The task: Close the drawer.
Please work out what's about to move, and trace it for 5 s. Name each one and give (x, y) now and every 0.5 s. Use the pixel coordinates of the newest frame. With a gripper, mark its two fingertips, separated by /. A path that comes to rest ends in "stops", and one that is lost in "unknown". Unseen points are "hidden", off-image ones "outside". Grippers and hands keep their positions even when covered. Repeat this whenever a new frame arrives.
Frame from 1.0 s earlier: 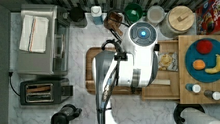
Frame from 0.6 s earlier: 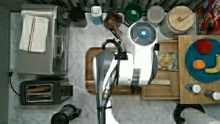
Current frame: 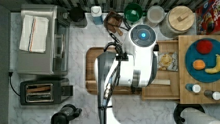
wooden drawer with black handle: (160, 70) (160, 70) (160, 70) (160, 70) (160, 70) (161, 70) (161, 70) (166, 70) (175, 70) (185, 70) (196, 70)
small bag of chips: (163, 62) (163, 62) (163, 62) (163, 62) (163, 62) (163, 62) (164, 62) (168, 61) hidden hidden hidden
pale rectangular bar: (160, 82) (160, 82) (160, 82) (160, 82) (160, 82) (161, 82) (161, 82) (165, 82) hidden hidden hidden
gripper: (131, 62)/(123, 57) (134, 64)/(118, 60) (123, 60)/(116, 60) (118, 59)/(115, 59) (118, 62)/(115, 62) (119, 66)/(116, 66) (126, 68)/(123, 68) (135, 69)/(132, 70) (141, 71)/(139, 72) (152, 67)/(149, 68) (166, 66)/(164, 66)

